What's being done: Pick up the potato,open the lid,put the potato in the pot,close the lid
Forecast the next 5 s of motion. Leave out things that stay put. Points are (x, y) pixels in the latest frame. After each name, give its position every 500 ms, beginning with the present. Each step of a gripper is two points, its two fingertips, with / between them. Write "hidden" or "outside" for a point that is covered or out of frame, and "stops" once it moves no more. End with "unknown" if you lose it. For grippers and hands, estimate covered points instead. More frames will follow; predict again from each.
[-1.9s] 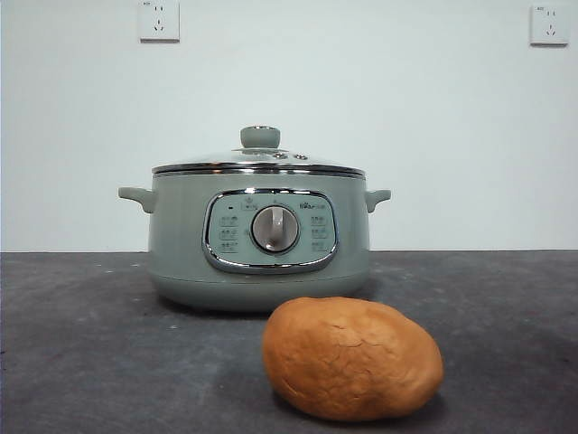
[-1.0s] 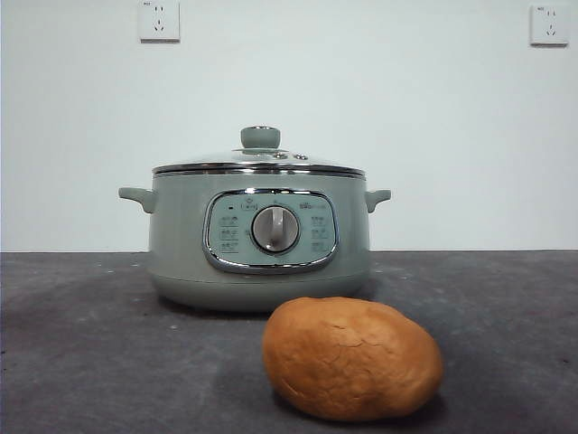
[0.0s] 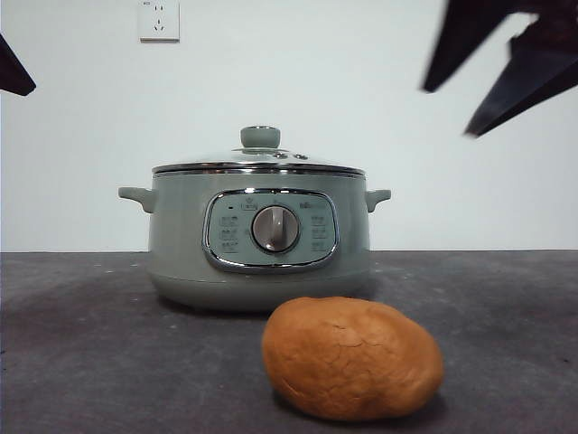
orange-brown potato: (352, 359) (352, 359) (352, 359) (369, 333) (484, 149) (530, 38) (504, 14) (488, 10) (486, 11) (402, 4) (301, 115)
glass pot lid with green knob: (258, 156) (258, 156) (258, 156) (258, 156) (258, 156) (258, 156) (258, 156) (258, 156) (260, 155) (214, 79) (131, 54)
left gripper: (26, 94)/(35, 87) (26, 94)/(35, 87) (26, 94)/(35, 87) (39, 93)/(48, 84) (127, 70)/(140, 57) (199, 105)/(237, 87) (227, 150)/(286, 134) (238, 149)/(279, 144) (244, 146)/(276, 144) (197, 61)/(230, 60) (116, 33)/(149, 34)
right gripper: (428, 89)/(471, 135) (336, 232)/(409, 250) (302, 378)/(374, 344) (339, 383)/(400, 342) (475, 180)/(514, 176) (511, 49)/(550, 67) (461, 12)/(518, 33) (440, 4)/(504, 26) (438, 8)/(505, 27) outside (227, 191)/(282, 199)

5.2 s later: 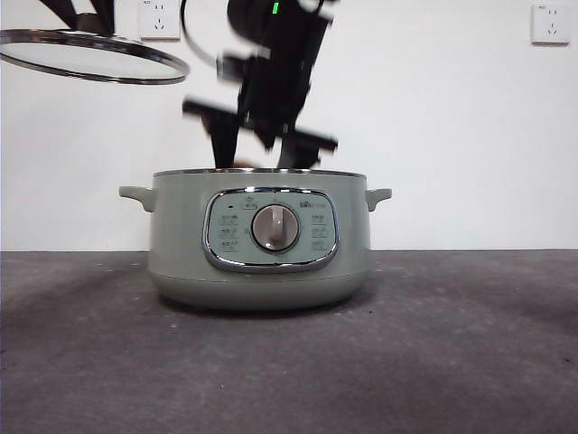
glass pot lid with green knob: (91, 52) (94, 52) (154, 60) (227, 93) (245, 140) (259, 155) stops
left gripper: (77, 31)/(110, 33) (78, 29)/(112, 32) (138, 36)/(172, 37) (208, 73)/(242, 70) (229, 124)/(264, 124) (244, 146)/(275, 145) (238, 126)/(279, 120) (223, 89)/(281, 75) outside outside outside
right gripper: (227, 191)/(282, 199) (238, 171)/(312, 179) (265, 71)/(349, 78) outside outside outside outside outside outside outside outside

